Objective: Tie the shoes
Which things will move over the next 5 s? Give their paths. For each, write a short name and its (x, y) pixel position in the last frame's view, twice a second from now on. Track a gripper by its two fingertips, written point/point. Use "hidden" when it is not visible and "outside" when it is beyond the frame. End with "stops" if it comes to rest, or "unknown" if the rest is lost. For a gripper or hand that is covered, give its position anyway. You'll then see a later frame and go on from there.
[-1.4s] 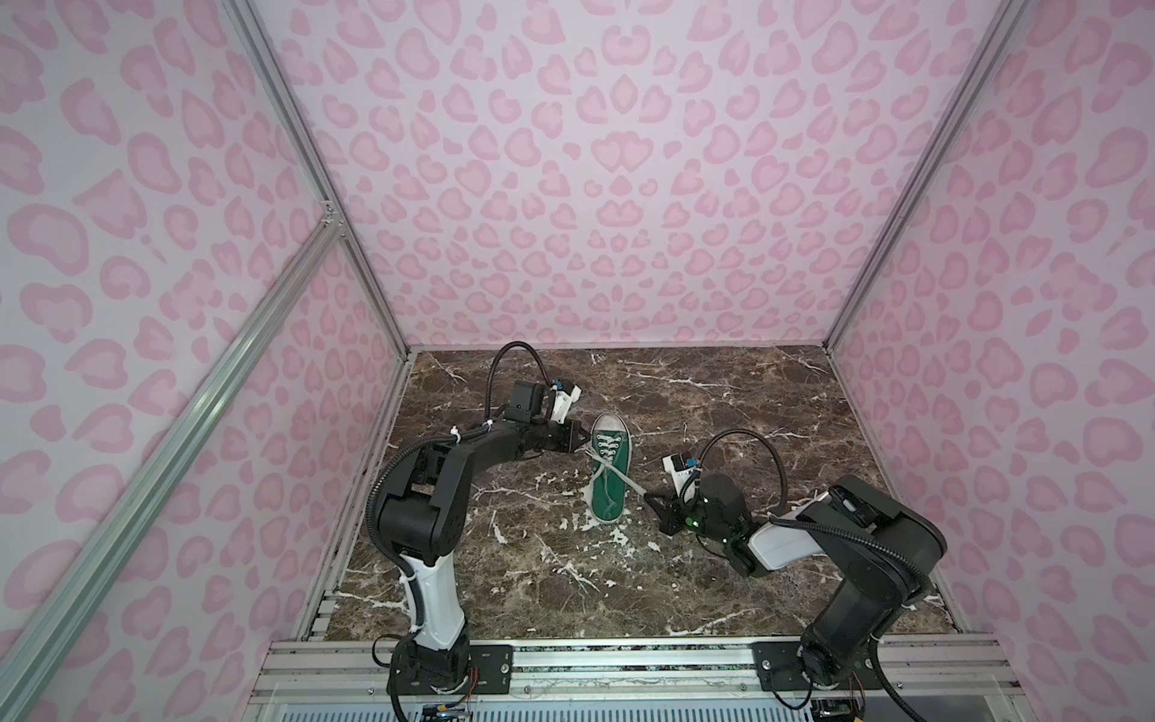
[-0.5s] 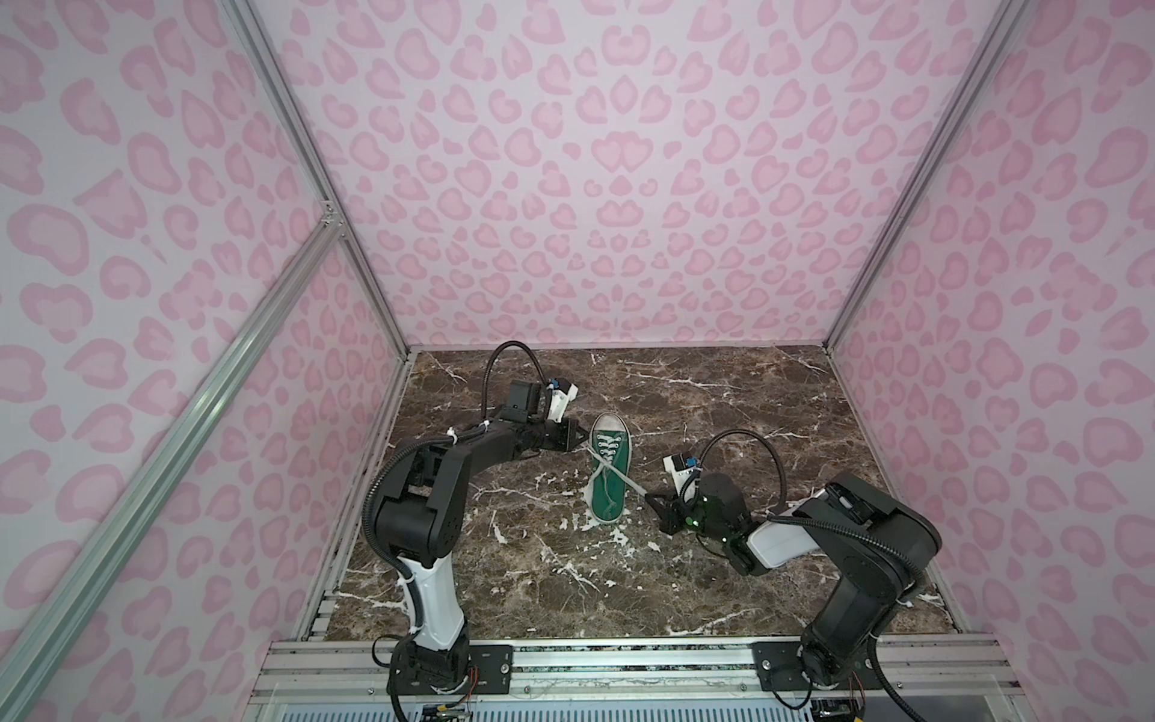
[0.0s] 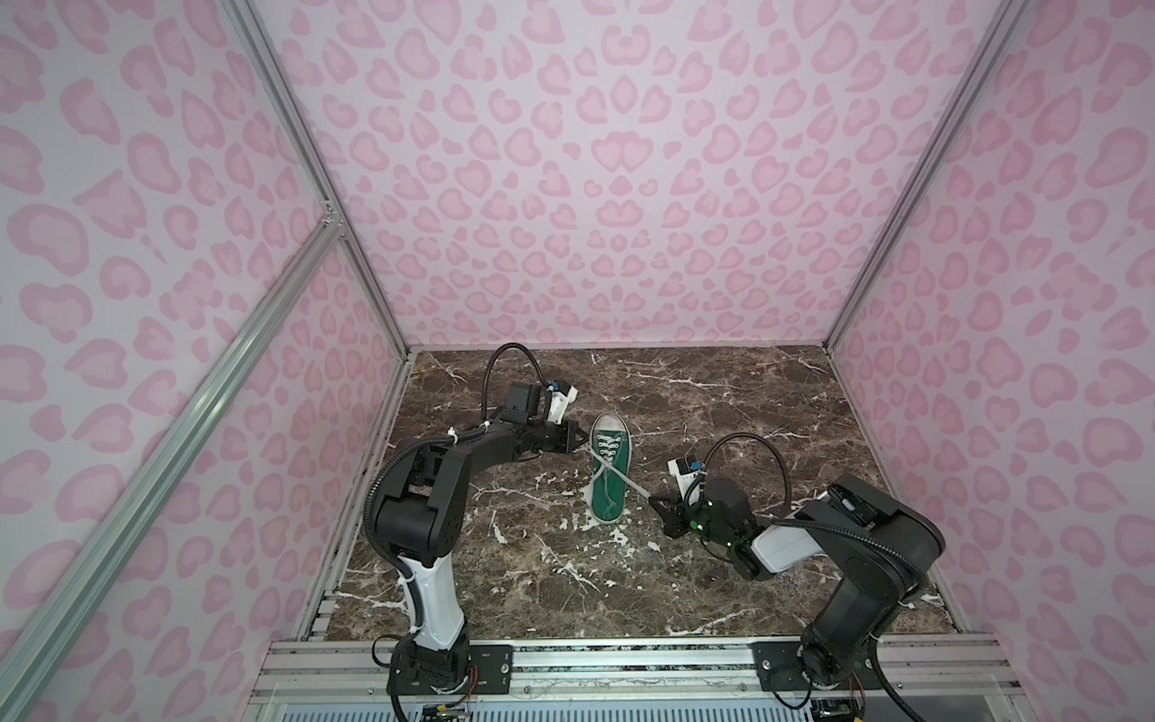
robot's left gripper: (587, 435)/(587, 435) (583, 428)/(583, 428) (583, 429)/(587, 429) (574, 423)/(587, 423) (580, 431)/(589, 431) (588, 441)/(593, 441) (590, 443)/(591, 443) (589, 442)/(589, 442) (577, 436)/(577, 436) (568, 439)/(579, 438) (562, 463)/(574, 463)
robot's right gripper: (651, 501)/(651, 501) (653, 504)/(653, 504) (613, 464)/(621, 457) (617, 452)/(625, 446) (608, 463)/(614, 456) (601, 459)/(607, 452) (594, 457)/(600, 451) stops

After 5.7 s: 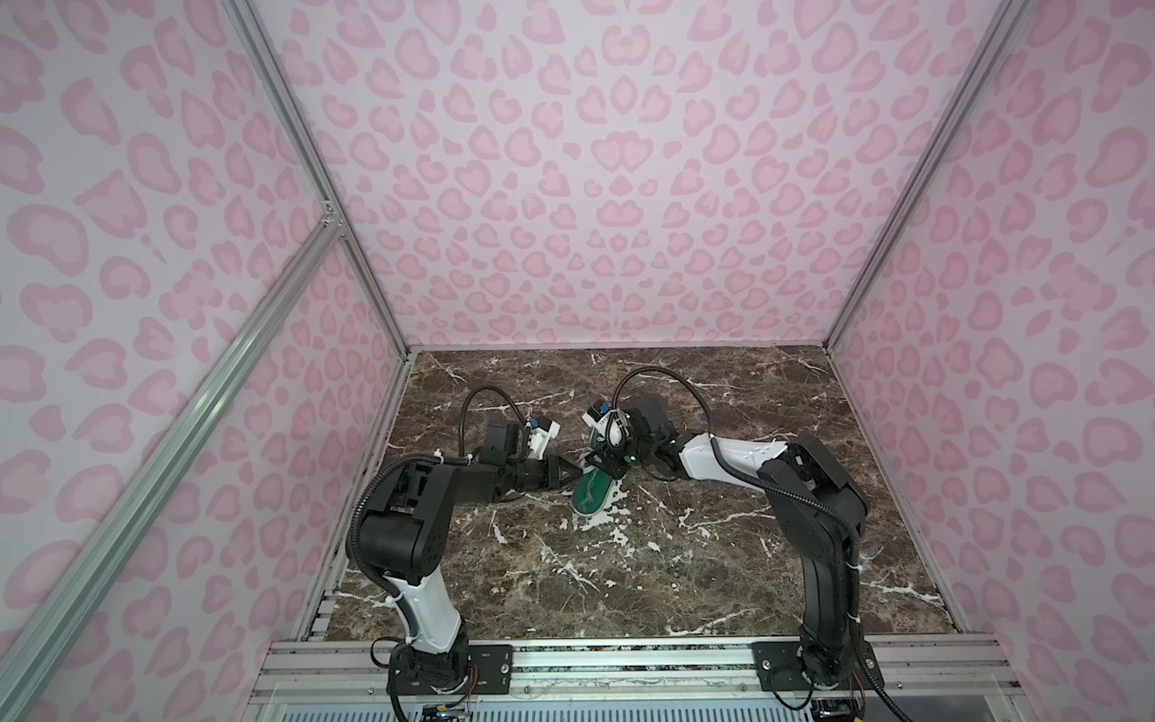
robot's left gripper: (578, 474)/(582, 474) (580, 473)/(580, 473) (578, 467)/(578, 467) (584, 454)/(584, 454) (600, 446)/(600, 446) (609, 443)/(609, 443) (613, 437)/(616, 437) (607, 422)/(620, 425) (565, 435)/(579, 434) (566, 466)/(580, 462) (583, 496)/(597, 492)
robot's right gripper: (586, 460)/(592, 453) (588, 456)/(588, 456) (591, 452)/(591, 452) (588, 453)/(588, 453) (583, 458)/(583, 458) (588, 474)/(594, 465) (613, 471)/(622, 463) (626, 463)/(635, 458) (610, 447)/(621, 442) (606, 451)/(618, 455) (582, 440)/(591, 445)

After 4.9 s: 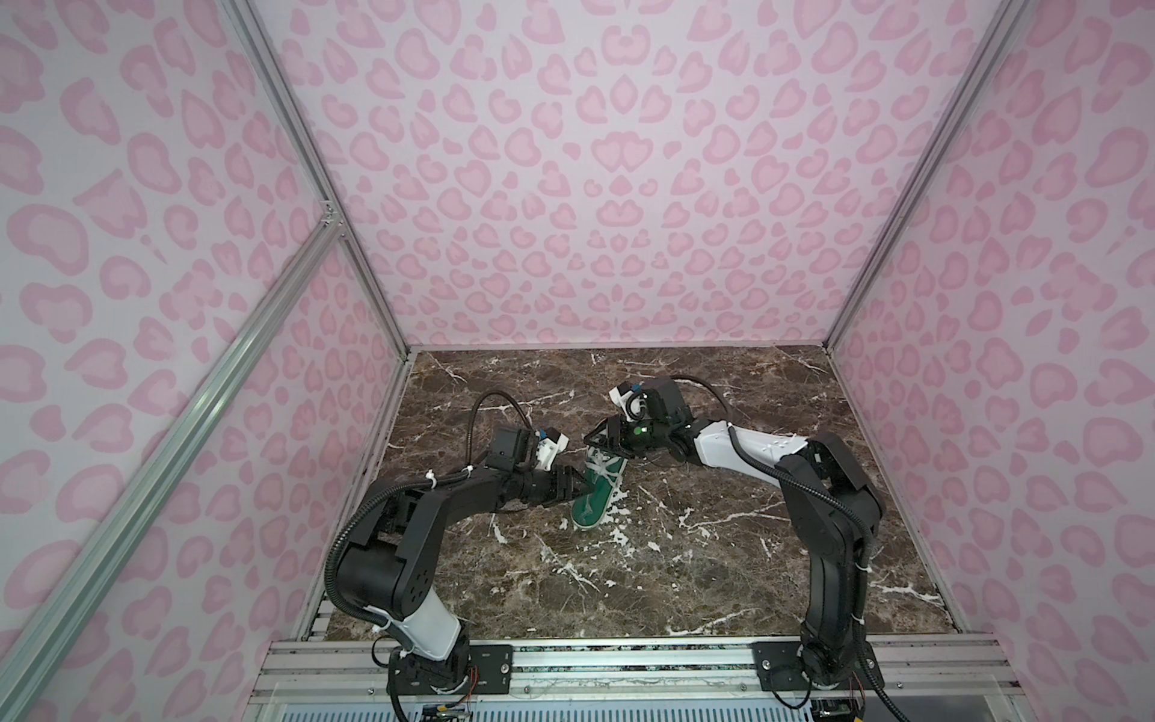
robot's left gripper: (580, 494)/(595, 490) (579, 470)/(594, 465) (592, 455)/(608, 450) (598, 462)/(615, 456) (602, 456)/(618, 450) (607, 458)/(613, 457) (610, 459)/(611, 459) stops
robot's right gripper: (585, 441)/(594, 445) (591, 439)/(603, 441) (612, 435)/(625, 439) (619, 436)/(631, 440) (624, 446)/(636, 449) (630, 452)/(642, 454) (621, 482)/(632, 469) (613, 483)/(623, 468) (607, 479)/(613, 469) stops

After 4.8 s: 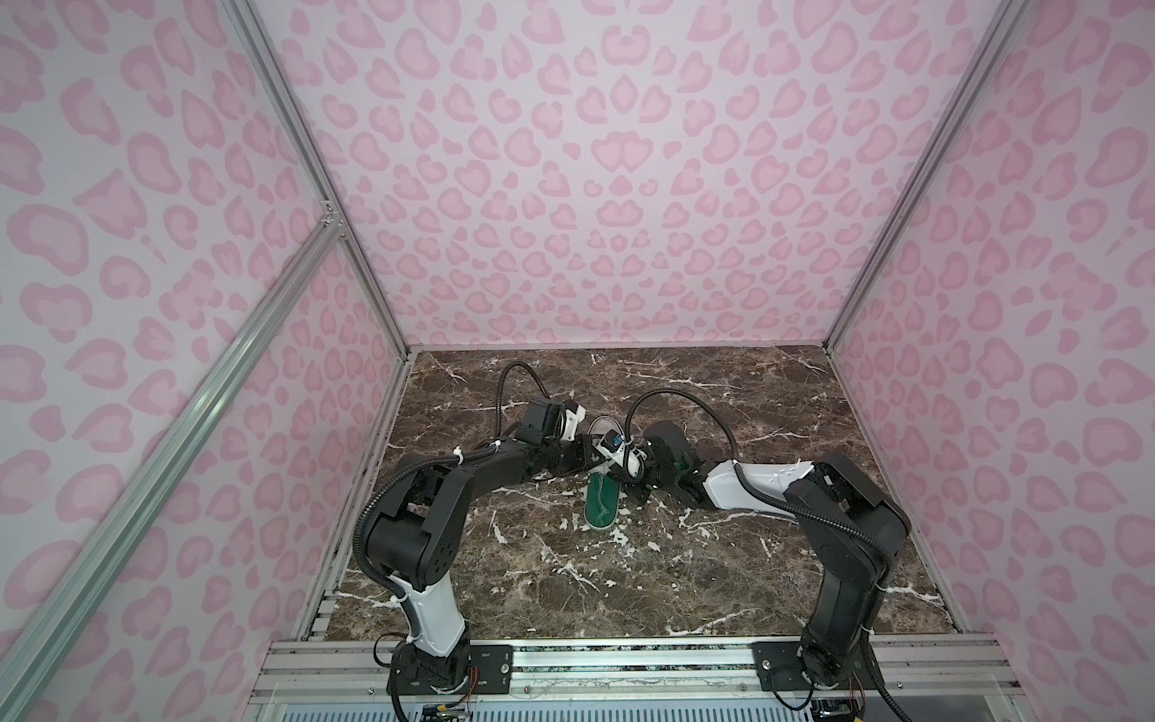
robot's left gripper: (604, 458)/(604, 458) (600, 457)/(600, 457) (600, 457)/(600, 457) (599, 454)/(599, 454) (595, 453)/(595, 453) (592, 455)/(592, 455) (596, 451)/(596, 451) (595, 453)/(595, 453) (594, 454)/(594, 454) (594, 455)/(595, 455) (581, 451)/(595, 447)
robot's right gripper: (609, 475)/(610, 475) (613, 479)/(613, 479) (616, 481)/(616, 481) (616, 481)/(616, 481) (618, 481)/(618, 481) (618, 481)/(618, 481) (621, 479)/(621, 479) (626, 480)/(626, 480) (627, 481)/(627, 481) (626, 482)/(626, 482) (623, 497)/(633, 481)

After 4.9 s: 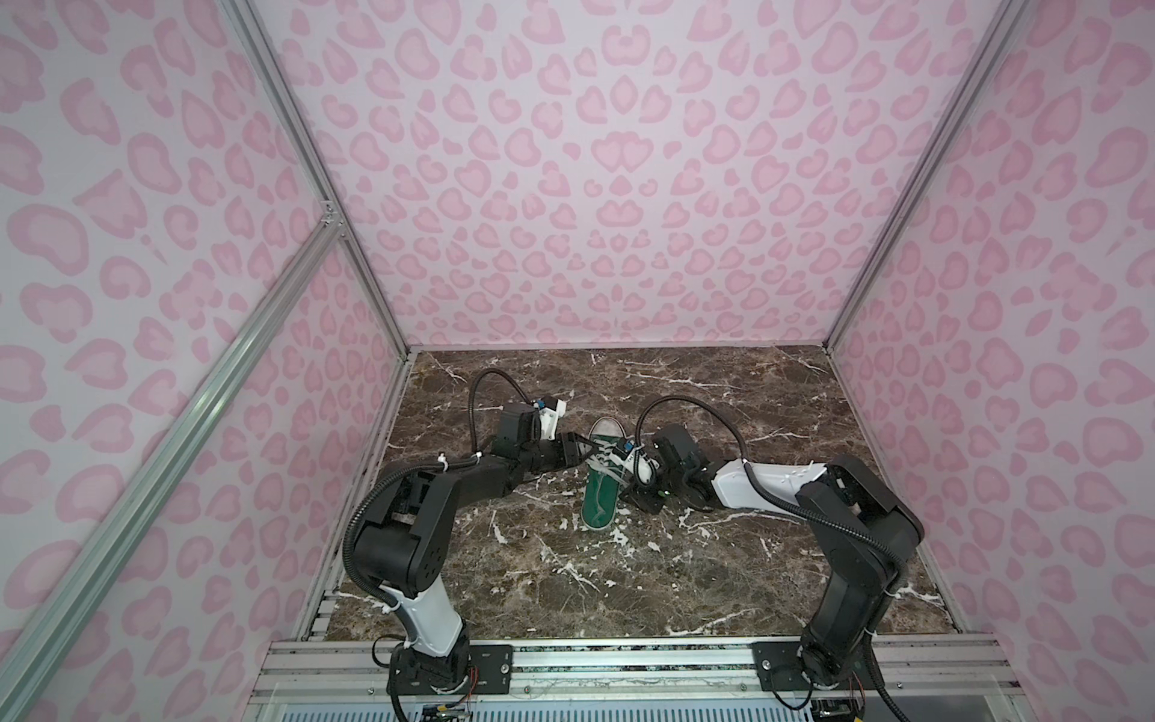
robot's left gripper: (586, 451)/(598, 447) (578, 461)/(591, 458) (588, 461)/(598, 459) (591, 463)/(596, 462) (591, 464)/(594, 464) (591, 466)/(592, 466) (590, 470)/(590, 470) (588, 470)/(588, 470) (584, 471)/(585, 471) (571, 473)/(571, 473) (561, 477)/(561, 477)
robot's right gripper: (621, 497)/(630, 483) (630, 489)/(641, 473) (628, 484)/(638, 469) (626, 480)/(635, 466) (623, 475)/(632, 461) (620, 474)/(629, 460) (607, 480)/(616, 464) (597, 471)/(605, 456) stops

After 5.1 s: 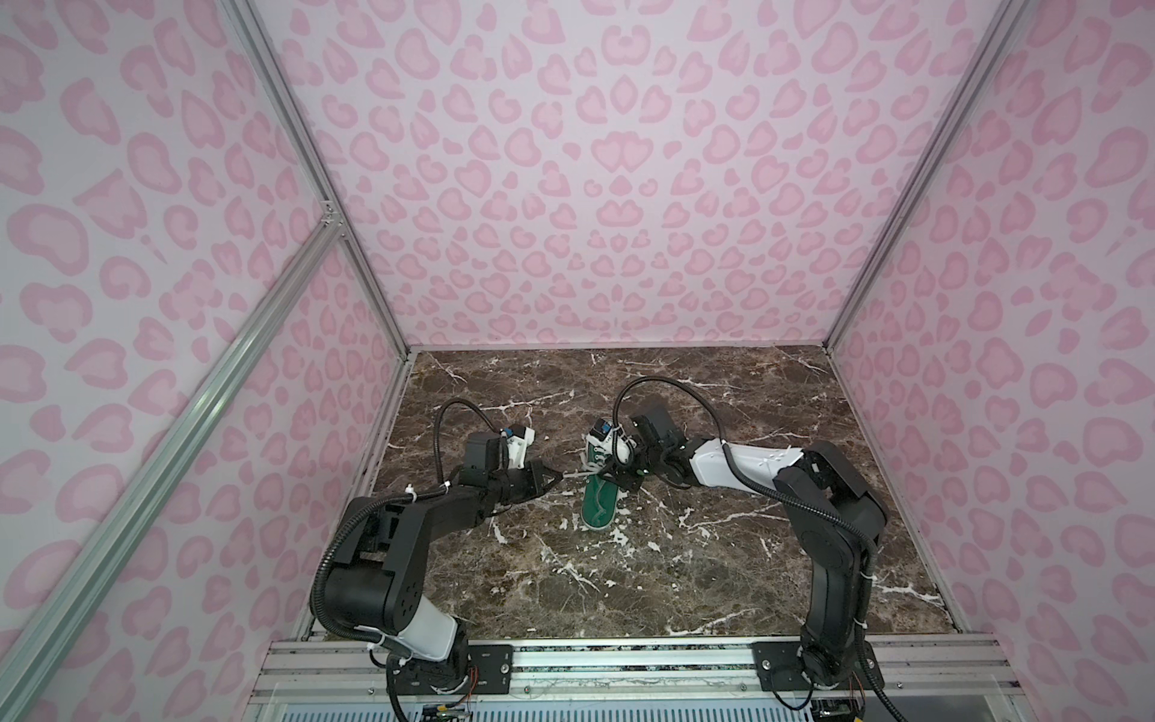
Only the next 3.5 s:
robot's left gripper: (561, 477)/(561, 477) (552, 476)/(564, 472) (553, 482)/(566, 477) (557, 486)/(571, 483) (486, 425)/(525, 422) (427, 442)/(473, 430) (436, 455)/(481, 447) (441, 445)/(484, 440)
robot's right gripper: (601, 474)/(607, 463) (602, 470)/(611, 454) (623, 463)/(636, 449) (629, 483)/(642, 469) (701, 448)/(739, 436) (761, 449)/(806, 455) (768, 438)/(814, 445) (762, 436)/(807, 441)

